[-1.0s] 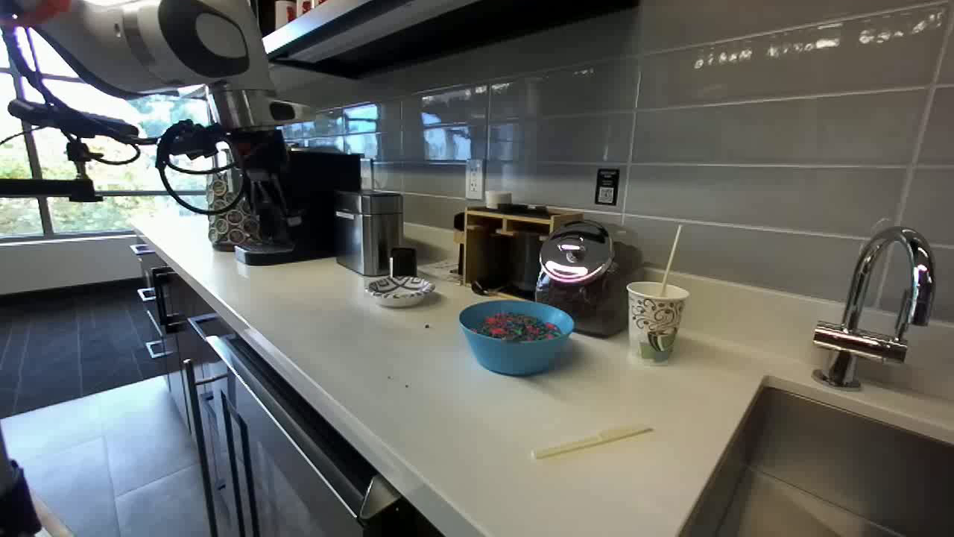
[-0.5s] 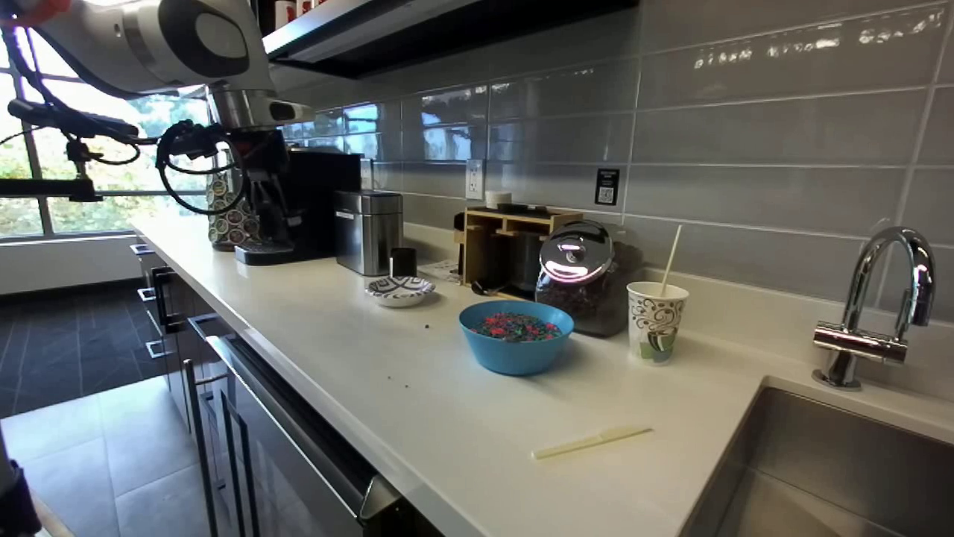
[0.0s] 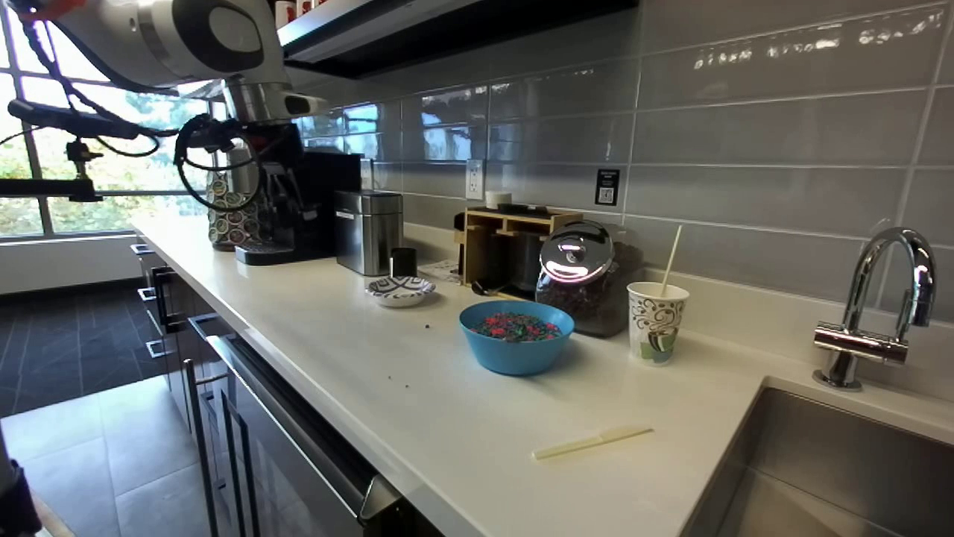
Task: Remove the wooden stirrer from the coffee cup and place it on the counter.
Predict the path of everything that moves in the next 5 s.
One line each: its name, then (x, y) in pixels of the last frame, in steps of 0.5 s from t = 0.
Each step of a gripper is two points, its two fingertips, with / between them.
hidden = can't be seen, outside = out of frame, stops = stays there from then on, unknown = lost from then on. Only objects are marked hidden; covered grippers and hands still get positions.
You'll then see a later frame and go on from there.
gripper: (315, 232)/(292, 228) (397, 224)/(372, 214) (479, 203)/(450, 198) (485, 202)/(456, 198) (568, 199)/(521, 203) (636, 203)/(582, 210) (652, 211)/(598, 216) (658, 220)/(605, 218) (692, 227)/(636, 223) (702, 246)/(656, 241) (694, 263)/(659, 258)

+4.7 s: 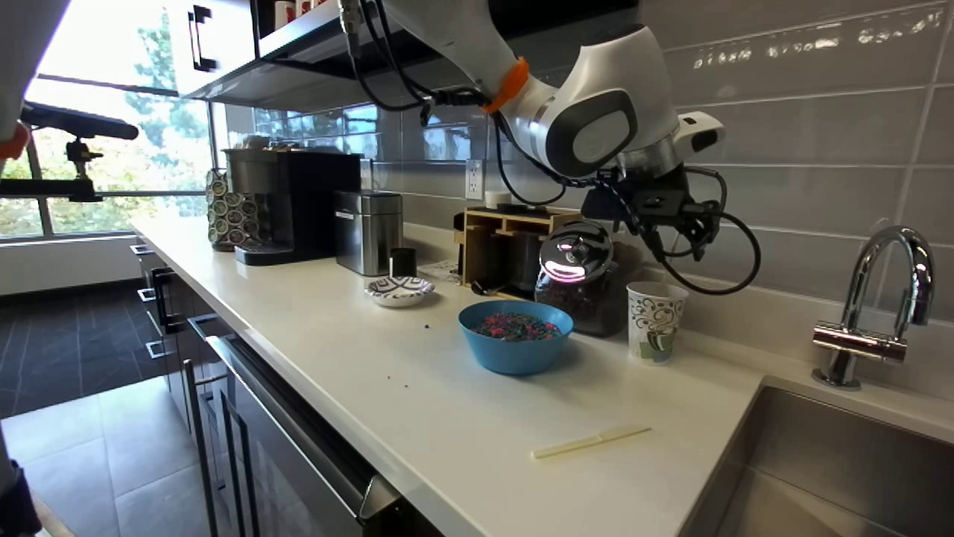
wooden stirrer: (665, 286) (665, 286) (664, 288) (663, 290) (663, 290) (671, 264) (686, 228) (703, 226) (642, 260) (610, 306) (599, 353)
gripper: (698, 255)/(660, 251) (690, 265)/(661, 261) (687, 265)/(670, 263) (677, 263)/(676, 263) (683, 246)/(681, 246) (693, 216)/(692, 216) (701, 169)/(700, 169) (754, 176)/(751, 177) (684, 225)/(682, 225) (666, 282)/(665, 282) (653, 342)/(652, 341)

